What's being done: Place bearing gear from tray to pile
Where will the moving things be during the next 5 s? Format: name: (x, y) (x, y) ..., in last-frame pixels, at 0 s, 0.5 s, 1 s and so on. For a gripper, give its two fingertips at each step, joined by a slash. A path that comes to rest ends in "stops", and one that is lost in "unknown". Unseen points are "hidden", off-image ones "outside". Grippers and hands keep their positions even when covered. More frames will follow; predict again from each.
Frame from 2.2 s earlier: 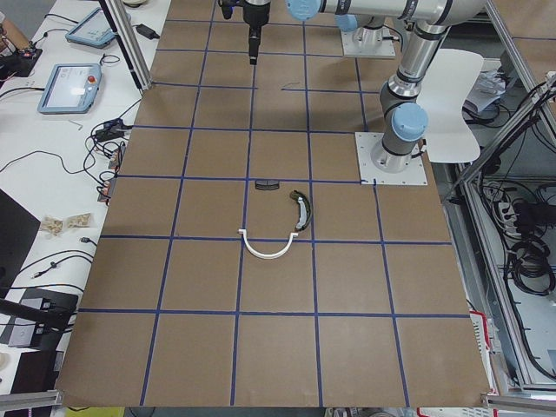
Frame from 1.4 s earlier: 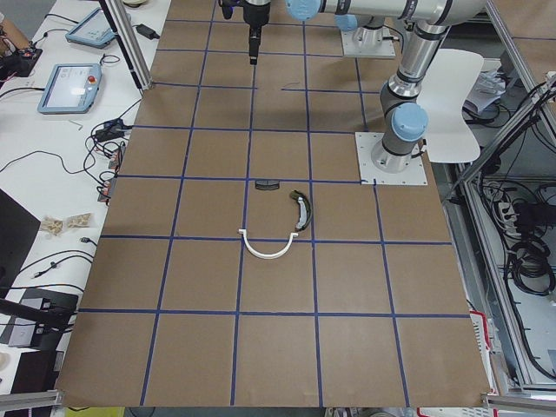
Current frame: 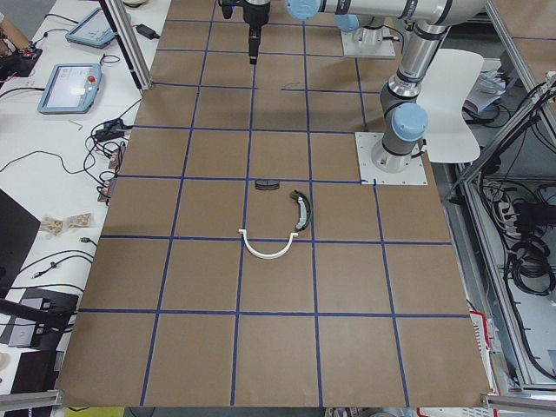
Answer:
small black bearing gear: hidden hidden hidden hidden hidden hidden hidden (240, 46) (258, 88) (262, 97) (262, 97)
robot's right gripper: outside outside outside outside outside (251, 21)/(250, 20) (256, 50)/(256, 49) (260, 77)/(260, 76) (265, 90)/(265, 88) (259, 87)/(258, 77) (246, 43)/(250, 33)

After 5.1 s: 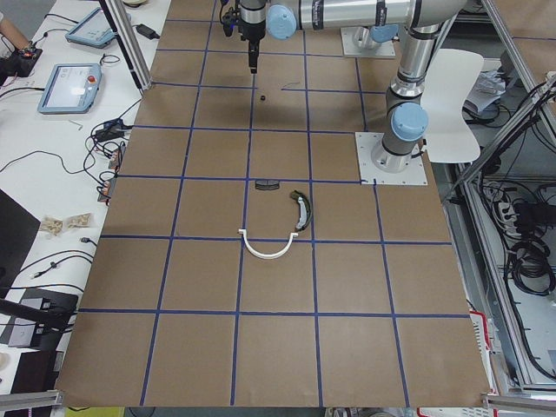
small black bearing gear: (262, 97) (262, 97) (262, 97) (262, 97) (262, 98) (260, 101) (254, 108) (247, 115) (247, 153) (250, 171) (255, 182)
robot's left gripper: (255, 76)/(257, 59) (258, 90)/(260, 75) (259, 97)/(260, 83) (263, 103)/(264, 89) (262, 104)/(264, 92) (263, 102)/(263, 99) (255, 97)/(255, 93) (248, 112)/(248, 108) (248, 157)/(249, 152) (252, 191)/(253, 185) (256, 197)/(259, 187)
robot's right gripper: (245, 35)/(250, 26) outside outside outside outside outside outside outside outside outside outside

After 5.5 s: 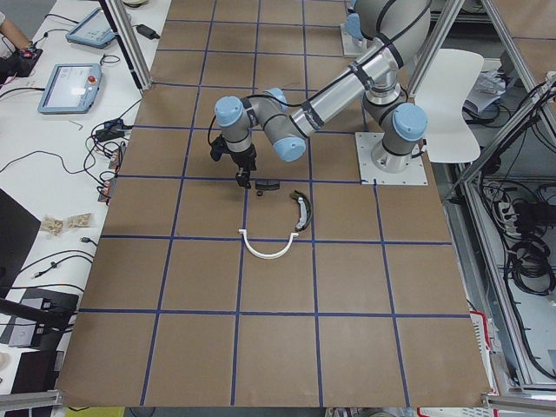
small black bearing gear: hidden hidden hidden (262, 81) (273, 93) (275, 95) (275, 95) (274, 95) (274, 94) (273, 94) (264, 106)
robot's left gripper: (249, 190)/(254, 173) (243, 146)/(247, 130) (248, 91)/(250, 76) (257, 71)/(259, 56) (257, 70)/(259, 55) (260, 72)/(260, 57) (268, 83)/(267, 69) (275, 97)/(274, 85) (275, 101)/(274, 90) (274, 98)/(274, 94) (261, 92)/(261, 88)
robot's right gripper: outside (245, 16)/(248, 14) (247, 56)/(249, 54) (263, 82)/(265, 80) (271, 90)/(274, 86) (258, 75)/(266, 67) (253, 30)/(260, 22) outside outside stops

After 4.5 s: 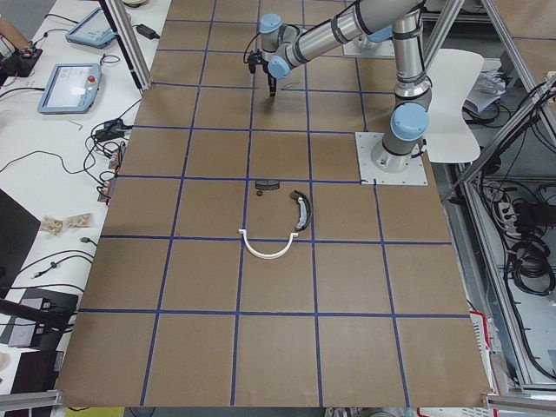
small black bearing gear: (273, 94) (264, 107) (255, 119) (254, 147) (255, 179) (256, 200) stops
robot's left gripper: (274, 97)/(273, 94) (260, 93)/(261, 89) (254, 119)/(255, 115) (256, 166)/(257, 161) (255, 193)/(256, 188) (256, 203)/(257, 197) (250, 199)/(255, 181) (242, 145)/(247, 128) (247, 80)/(250, 64) (256, 59)/(259, 43) (257, 60)/(260, 44)

